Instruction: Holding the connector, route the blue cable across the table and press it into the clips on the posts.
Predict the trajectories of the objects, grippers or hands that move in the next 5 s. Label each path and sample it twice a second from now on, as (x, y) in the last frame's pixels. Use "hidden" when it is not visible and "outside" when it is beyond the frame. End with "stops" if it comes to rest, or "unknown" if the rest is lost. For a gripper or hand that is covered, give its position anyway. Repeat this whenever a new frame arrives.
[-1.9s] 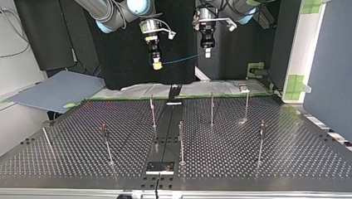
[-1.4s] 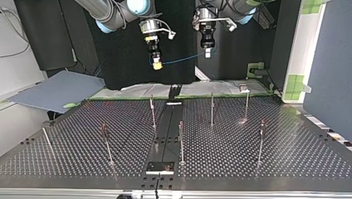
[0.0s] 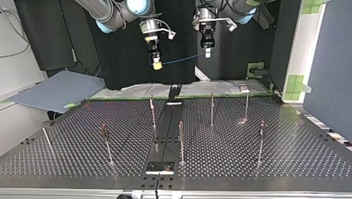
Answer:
blue cable: (186, 58) (186, 58) (186, 58) (186, 58) (186, 58) (186, 58) (185, 56) (185, 52) (190, 54) (199, 59) (205, 71)
yellow connector: (158, 65) (158, 65) (158, 65) (158, 65) (158, 65) (158, 65) (159, 63) (159, 59) (164, 64) (169, 71) (169, 83)
robot's left gripper: (208, 56) (208, 56) (208, 56) (208, 56) (207, 56) (207, 55) (207, 55) (207, 55) (216, 49) (230, 58) (239, 71)
robot's right gripper: (158, 66) (158, 66) (158, 66) (158, 66) (158, 66) (158, 66) (159, 64) (159, 57) (165, 61) (170, 70) (170, 83)

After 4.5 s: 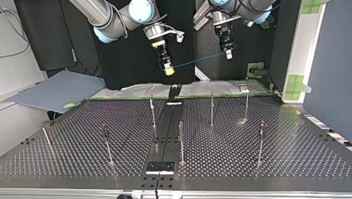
blue cable: (199, 59) (205, 71) (212, 76) (219, 83) (225, 90) (234, 98) (243, 108) (245, 113) (249, 119) (252, 128) (251, 133)
yellow connector: (169, 71) (169, 83) (174, 86) (182, 93) (190, 100) (197, 107) (202, 115) (207, 121) (212, 129) (214, 140) (213, 148)
robot's left gripper: (230, 58) (239, 71) (245, 77) (256, 83) (263, 97) (274, 107) (280, 120) (284, 124) (285, 130) (287, 137) (281, 141)
robot's right gripper: (170, 70) (170, 83) (176, 86) (187, 91) (192, 99) (197, 106) (202, 113) (207, 118) (212, 124) (214, 138) (214, 144)

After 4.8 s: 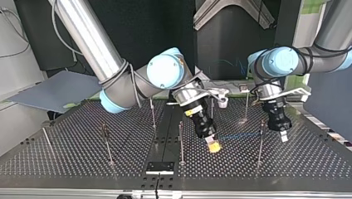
blue cable: (252, 134) (250, 133) (251, 132) (251, 126) (252, 122) (251, 120) (251, 119) (250, 118) stops
yellow connector: (215, 147) (210, 148) (208, 145) (207, 143) (206, 140) (205, 139) (204, 138) (202, 138) (200, 139) stops
robot's left gripper: (285, 141) (281, 141) (284, 135) (276, 126) (271, 118) (267, 112) (259, 116) (252, 119) (245, 127) (241, 135) (241, 133)
robot's right gripper: (215, 143) (210, 144) (208, 141) (208, 137) (206, 137) (205, 136) (205, 134) (204, 134) (200, 135) stops

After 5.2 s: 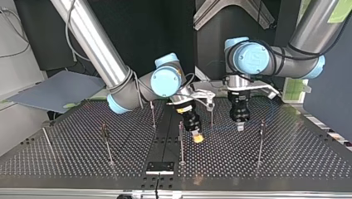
blue cable: (247, 117) (244, 110) (238, 101) (235, 97) (235, 95) (234, 97) (233, 99) (232, 102) (230, 104) (230, 103) (230, 100)
yellow connector: (198, 139) (195, 127) (193, 117) (190, 109) (188, 99) (183, 98) (178, 104) (174, 109) (170, 111) stops
robot's left gripper: (241, 130) (239, 118) (234, 100) (230, 96) (227, 95) (223, 97) (226, 104) (227, 109) (230, 115) (230, 109) (229, 102)
robot's right gripper: (199, 135) (196, 124) (193, 113) (190, 106) (188, 93) (183, 96) (179, 101) (175, 106) (170, 108) stops

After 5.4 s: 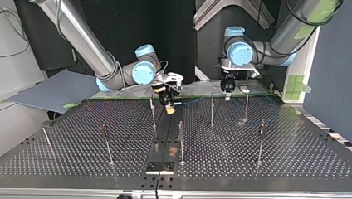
blue cable: (230, 98) (230, 97) (229, 97) (229, 97) (229, 97) (230, 98) (231, 99) (231, 99) (228, 101) (226, 104) (223, 108)
yellow connector: (171, 110) (171, 109) (169, 107) (170, 108) (171, 109) (172, 109) (173, 108) (171, 110) (168, 116) (163, 120) (159, 123)
robot's left gripper: (226, 96) (218, 90) (204, 88) (197, 93) (194, 95) (196, 102) (196, 105) (198, 106) (201, 107) (206, 115) (202, 124)
robot's right gripper: (171, 107) (171, 106) (170, 104) (170, 104) (171, 106) (173, 105) (173, 105) (172, 106) (169, 112) (164, 118) (159, 121)

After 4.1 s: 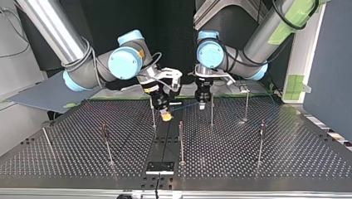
blue cable: (228, 102) (225, 105) (222, 108) (219, 112) (216, 115) (213, 117) (210, 115) (208, 113) (207, 112) (206, 112) (204, 112)
yellow connector: (167, 117) (163, 120) (159, 124) (154, 128) (148, 134) (139, 138) (133, 140) (128, 140) (126, 140) (124, 141) (120, 140)
robot's left gripper: (202, 109) (206, 117) (201, 124) (203, 133) (201, 138) (201, 141) (196, 133) (196, 122) (192, 110) (174, 110) (161, 114)
robot's right gripper: (168, 113) (162, 119) (159, 121) (157, 123) (151, 130) (142, 134) (137, 135) (131, 136) (130, 136) (126, 137) (122, 135)

